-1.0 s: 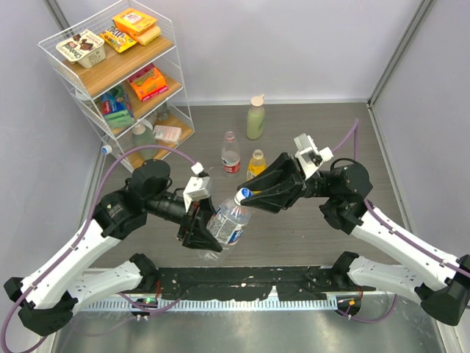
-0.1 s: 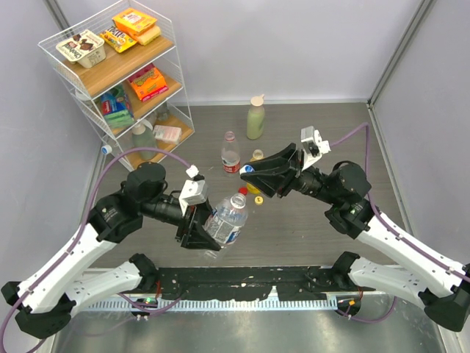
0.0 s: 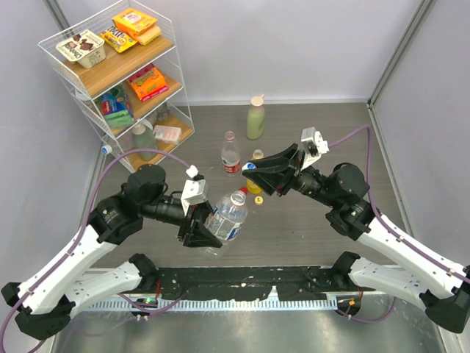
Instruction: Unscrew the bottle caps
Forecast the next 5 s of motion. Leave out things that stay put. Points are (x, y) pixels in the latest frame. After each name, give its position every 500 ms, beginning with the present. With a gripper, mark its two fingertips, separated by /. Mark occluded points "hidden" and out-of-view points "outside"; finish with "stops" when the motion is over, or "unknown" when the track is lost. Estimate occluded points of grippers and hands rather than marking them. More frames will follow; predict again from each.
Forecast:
clear water bottle with blue-white label: (226, 221) (225, 204) (222, 190) (214, 186) (212, 187) (211, 188) (217, 192) (223, 199) (225, 204) stops
blue and white bottle cap: (249, 167) (267, 172) (281, 176) hidden hidden (279, 196) stops
robot's left gripper: (224, 226)/(222, 243) (220, 202)/(227, 214) (216, 195)/(225, 206) (211, 189)/(220, 203) (209, 189)/(218, 203) (208, 191)/(217, 204) (211, 192)/(219, 206) (220, 203)/(225, 218) (221, 206)/(226, 221) (221, 207)/(226, 222) (217, 200)/(226, 227)
robot's right gripper: (244, 169)/(248, 161) (261, 165)/(268, 162) (280, 178)/(288, 178) (283, 191)/(290, 193) (274, 189)/(294, 194) (280, 170)/(303, 175) (260, 169)/(278, 163) (242, 180)/(245, 163) (230, 184)/(228, 172) (228, 183)/(228, 175) (227, 184)/(228, 177)

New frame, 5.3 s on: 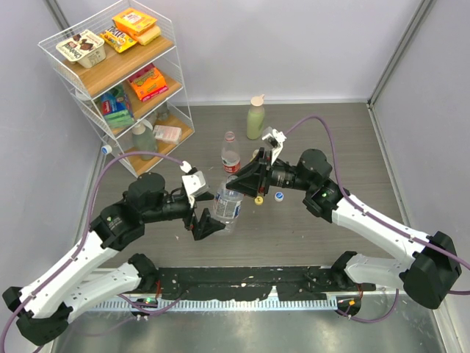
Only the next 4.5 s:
clear water bottle with blue-white label: (228, 204) (235, 208) (239, 214) (241, 218) (243, 222) stops
robot's left gripper: (214, 198)/(225, 225) (210, 194)/(223, 220) (209, 192)/(222, 219) (208, 192)/(222, 219) (209, 192)/(222, 219) (209, 192)/(223, 219) (212, 189)/(228, 211) (195, 180)/(220, 189) (169, 172)/(198, 169) (148, 173)/(176, 164)
robot's right gripper: (227, 184)/(229, 177) (229, 188)/(233, 181) (232, 196)/(238, 190) (232, 201)/(238, 195) (235, 209)/(246, 196) (233, 210)/(248, 192) (234, 198)/(252, 181) (246, 178)/(272, 169) (297, 152)/(322, 156) (317, 153)/(341, 163)

